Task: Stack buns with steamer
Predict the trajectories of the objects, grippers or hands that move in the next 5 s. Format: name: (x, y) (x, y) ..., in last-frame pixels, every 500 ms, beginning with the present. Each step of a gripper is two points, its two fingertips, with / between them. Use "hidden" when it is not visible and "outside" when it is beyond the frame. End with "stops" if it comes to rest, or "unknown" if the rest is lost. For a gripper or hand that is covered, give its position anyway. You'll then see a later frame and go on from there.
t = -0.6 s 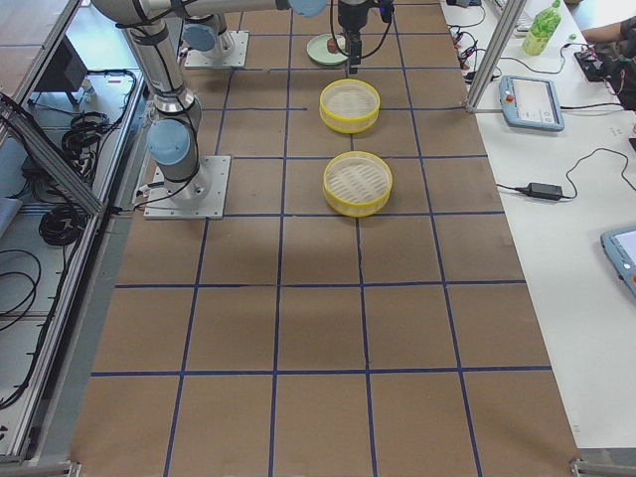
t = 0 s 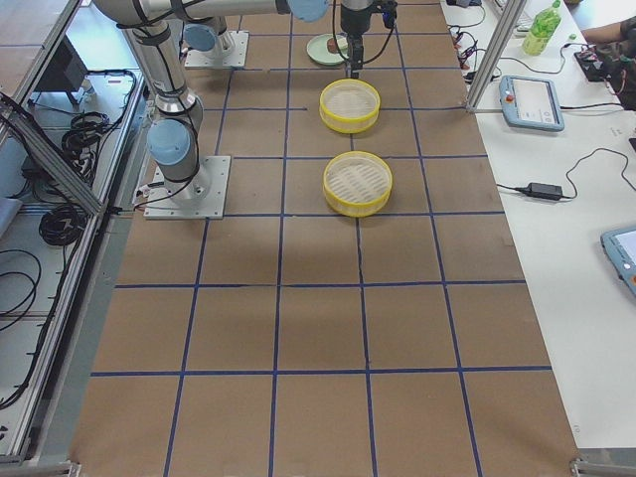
yellow steamer tray: (358, 184) (358, 184) (358, 184) (358, 184) (358, 184) (358, 184) (358, 184) (361, 163) (364, 142) (361, 102) (358, 96)
white bun: (344, 43) (344, 43) (344, 43) (348, 41) (353, 39) (354, 59) (354, 87) hidden hidden hidden hidden
left gripper: outside outside (346, 37)/(346, 32) (348, 39)/(348, 34) (351, 40)/(351, 35) (352, 61)/(352, 56) (353, 88)/(353, 83) (348, 71)/(348, 67) (342, 55)/(342, 50) (335, 45)/(335, 41) (341, 44)/(341, 39)
right gripper: (355, 79)/(355, 73) (365, 128)/(365, 121) (376, 177)/(376, 170) (368, 196)/(368, 190) (360, 216)/(360, 209) (358, 218)/(358, 213) (359, 214)/(359, 210) (361, 191)/(361, 187) (363, 168)/(363, 164) (357, 125)/(357, 121) (352, 116)/(352, 112)

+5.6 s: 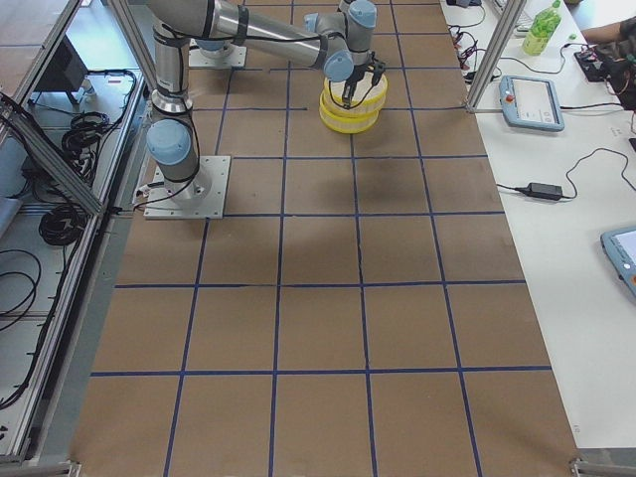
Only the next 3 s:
left gripper: (349, 42)/(349, 38) (356, 51)/(356, 47) (363, 60)/(363, 56) (369, 67)/(369, 63) (368, 63)/(368, 58) outside outside
right gripper: (346, 106)/(346, 102) (345, 107)/(345, 103) (344, 108)/(344, 104) (344, 110)/(344, 105) (345, 111)/(345, 104) (342, 91)/(342, 85) (340, 77)/(340, 71)

